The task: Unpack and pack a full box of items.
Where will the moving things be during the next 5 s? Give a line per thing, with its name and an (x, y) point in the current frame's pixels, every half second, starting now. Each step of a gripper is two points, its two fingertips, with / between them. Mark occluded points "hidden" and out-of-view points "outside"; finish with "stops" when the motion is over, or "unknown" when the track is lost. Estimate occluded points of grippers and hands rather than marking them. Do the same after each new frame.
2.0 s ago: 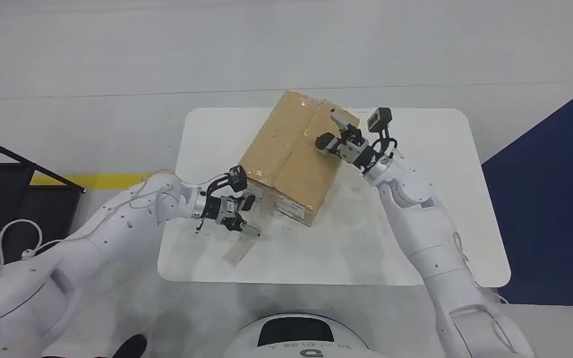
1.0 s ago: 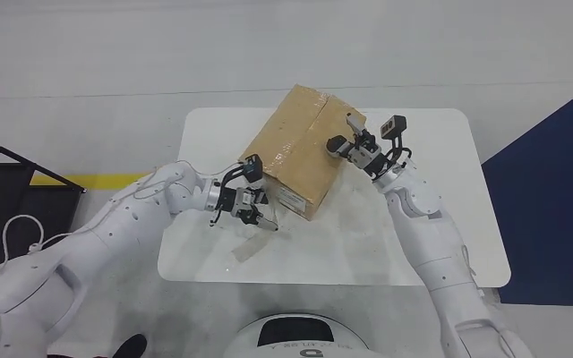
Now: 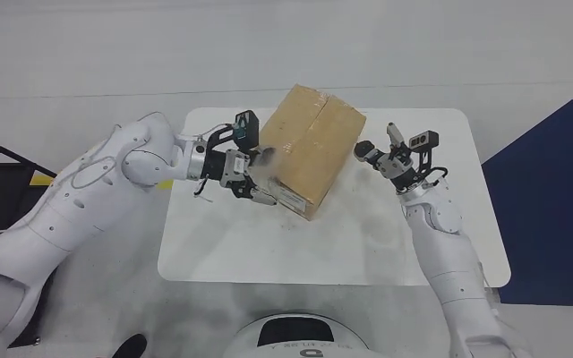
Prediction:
strip of clear packing tape: (271, 164) (310, 148) (313, 155) stops
robot's left gripper: (273, 151)/(274, 204) (281, 132)/(289, 186) (268, 121)/(284, 165) (216, 152)/(228, 188) (221, 187)/(235, 223) (225, 190)/(239, 226) (233, 191)/(245, 231) (246, 194)/(255, 237) (258, 183)/(266, 227) (269, 187)/(275, 231) (278, 178)/(284, 221)
robot's right gripper: (394, 124)/(357, 143) (409, 127)/(369, 145) (413, 119)/(374, 139) (420, 70)/(396, 99) (380, 73)/(371, 103) (382, 74)/(372, 101) (377, 70)/(363, 93) (321, 76)/(324, 102) (309, 83)/(319, 111) (311, 83)/(319, 111) (319, 83)/(324, 113)

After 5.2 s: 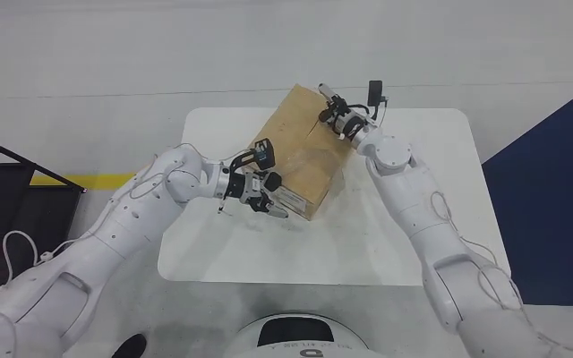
strip of clear packing tape: (313, 158) (315, 156) (316, 153) (317, 150) (317, 150) (317, 149) (317, 150) (316, 150) (318, 150) (322, 139) (322, 130)
robot's left gripper: (281, 174)/(287, 216) (282, 168)/(290, 207) (284, 167)/(293, 204) (284, 164)/(293, 201) (284, 156)/(292, 190) stops
robot's right gripper: (320, 84)/(325, 114) (361, 79)/(352, 103) (371, 99)/(358, 118) (370, 106)/(358, 125) (367, 110)/(356, 130) (383, 106)/(366, 124) (354, 116)/(396, 120) (288, 167)/(339, 133) (299, 163)/(342, 128) (319, 144)/(365, 114) (346, 90)/(404, 75)

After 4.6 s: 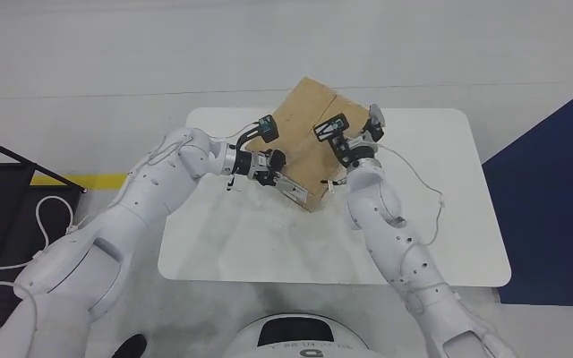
strip of clear packing tape: (323, 136) (322, 128) (318, 130) (316, 128) (313, 127) stops
robot's right gripper: (328, 134)/(377, 107) (340, 82)/(400, 69) (331, 111)/(383, 106) (319, 103)/(355, 104) (331, 79)/(371, 91) (312, 75)/(350, 88) (320, 63)/(357, 78) (336, 66)/(370, 77) (319, 92)/(328, 93) (291, 135)/(291, 135) (276, 137)/(276, 137)

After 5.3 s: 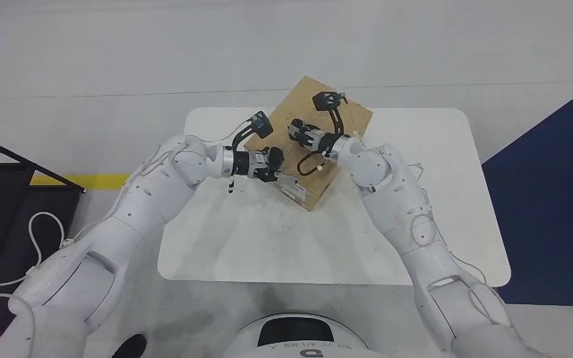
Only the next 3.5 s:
robot's left gripper: (281, 151)/(296, 181) (281, 151)/(296, 181) (281, 151)/(296, 181) (281, 151)/(296, 181) (281, 151)/(296, 181) (281, 151)/(296, 181) (281, 151)/(296, 181) (261, 126)/(272, 162)
robot's right gripper: (286, 127)/(286, 127) (299, 113)/(299, 113) (317, 91)/(317, 91) (289, 129)/(289, 129) (304, 119)/(304, 119) (327, 91)/(327, 91) (350, 77)/(350, 78) (389, 50)/(389, 50)

